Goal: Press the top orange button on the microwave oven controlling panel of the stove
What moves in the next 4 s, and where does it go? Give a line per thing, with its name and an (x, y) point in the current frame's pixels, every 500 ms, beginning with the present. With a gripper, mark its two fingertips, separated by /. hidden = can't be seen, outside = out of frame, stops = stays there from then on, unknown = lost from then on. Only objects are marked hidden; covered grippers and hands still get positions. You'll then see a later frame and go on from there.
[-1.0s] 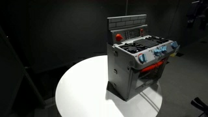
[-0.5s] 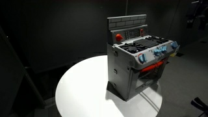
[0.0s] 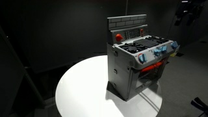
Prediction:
black two-finger gripper: (176, 25)/(188, 25) (164, 26)/(175, 25) (154, 28)/(165, 27) (148, 29)/(159, 28) (144, 31)/(154, 29) (144, 31)/(154, 29) (147, 31)/(157, 30) (149, 31)/(161, 30) (151, 32)/(163, 30)

